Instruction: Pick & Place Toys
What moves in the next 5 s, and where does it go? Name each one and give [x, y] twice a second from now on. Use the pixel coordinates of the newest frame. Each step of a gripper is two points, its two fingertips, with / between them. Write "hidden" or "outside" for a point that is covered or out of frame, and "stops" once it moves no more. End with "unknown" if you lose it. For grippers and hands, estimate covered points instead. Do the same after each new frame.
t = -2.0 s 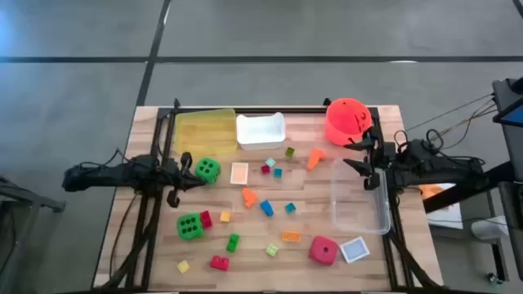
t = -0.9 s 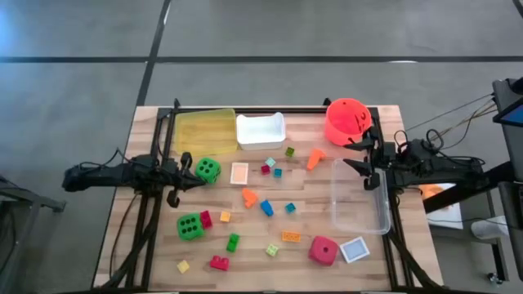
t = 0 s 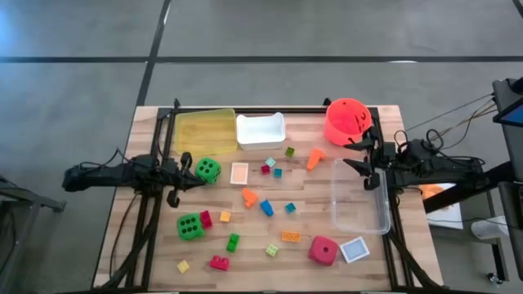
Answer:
robot's left gripper: [206, 184]/[206, 184] [206, 184]/[206, 184] [206, 181]/[206, 181] [206, 182]/[206, 182] [206, 182]/[206, 182] [206, 180]/[206, 180] [204, 170]/[204, 170] [201, 166]/[201, 166] [205, 159]/[205, 159] stops
robot's right gripper: [341, 160]/[342, 148] [341, 160]/[342, 147] [338, 164]/[338, 152] [338, 163]/[336, 155] [331, 167]/[330, 157] [319, 172]/[320, 161] [304, 174]/[303, 163] [303, 167]/[301, 156] [309, 161]/[306, 151] [311, 159]/[307, 149] [313, 164]/[308, 156]

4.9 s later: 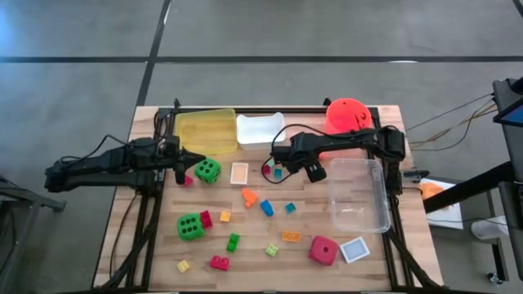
orange toy block: [315, 158] [315, 158] [315, 158] [315, 158] [315, 158] hidden hidden hidden hidden [306, 160] [305, 159]
olive green block: hidden hidden hidden hidden [263, 165] [168, 229] [208, 280] [226, 287] stops
robot's right gripper: [312, 163]/[308, 154] [316, 167]/[311, 159] [314, 168]/[308, 160] [316, 168]/[310, 161] [314, 167]/[312, 164] [313, 166]/[313, 166] [310, 166]/[310, 165] [310, 166]/[310, 165] [309, 167]/[309, 166] [290, 168]/[290, 166] [288, 158]/[291, 150]

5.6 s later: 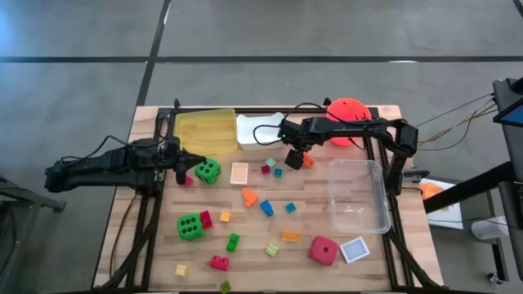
orange toy block: [304, 158] [304, 158] [304, 158] [304, 158] [303, 158] [315, 154] [346, 169] [358, 187] [365, 199] [360, 203] [356, 204]
robot's right gripper: [294, 154]/[299, 145] [295, 160]/[300, 150] [297, 159]/[299, 154] [297, 160]/[299, 156] [299, 159]/[301, 154] [314, 157]/[317, 152] [341, 171]/[344, 166] [349, 187]/[352, 182] [354, 202]/[356, 196] [352, 202]/[355, 197] [349, 203]/[351, 199]

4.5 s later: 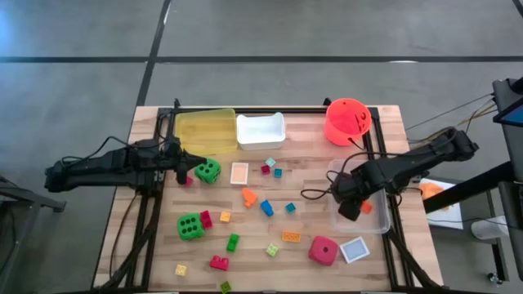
orange toy block: [360, 203] [356, 204] [352, 205] [347, 207] [353, 208] [356, 208] [357, 209] [356, 210] [354, 212] stops
robot's right gripper: [352, 202]/[355, 197] [349, 203]/[351, 199] [342, 205]/[344, 200] [342, 203]/[345, 200] [348, 207]/[350, 203] [350, 206]/[352, 201] [350, 207]/[352, 203] [350, 208]/[353, 203] [348, 212]/[353, 202] [346, 210]/[353, 200] [339, 206]/[346, 196]

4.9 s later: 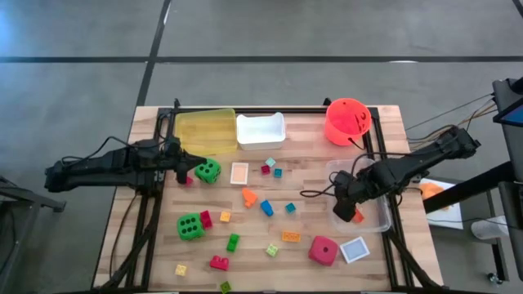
orange toy block: [352, 212] hidden hidden hidden [351, 198] stops
clear plastic container: [358, 195] [358, 195] [357, 192] [356, 188] [355, 183] stops
robot's right gripper: [341, 206]/[348, 196] [338, 213]/[340, 207] [351, 234]/[351, 234] [362, 238]/[362, 238] [364, 225]/[364, 224] [359, 229]/[359, 229] [357, 246]/[357, 246] [357, 263]/[357, 263] [355, 259]/[355, 258] [353, 259]/[353, 258] [349, 261]/[349, 261]

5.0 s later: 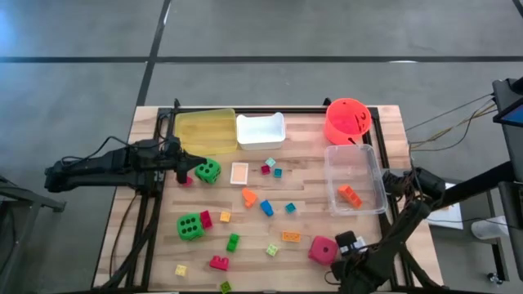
robot's right gripper: [349, 261]/[349, 261] [347, 262]/[347, 262] [344, 263]/[344, 261] [340, 272]/[342, 264] [338, 276]/[339, 262] [346, 269]/[341, 250] [350, 261]/[345, 241] [351, 261]/[346, 245] [346, 270]/[344, 253] [338, 279]/[339, 261] [323, 270]/[325, 251]

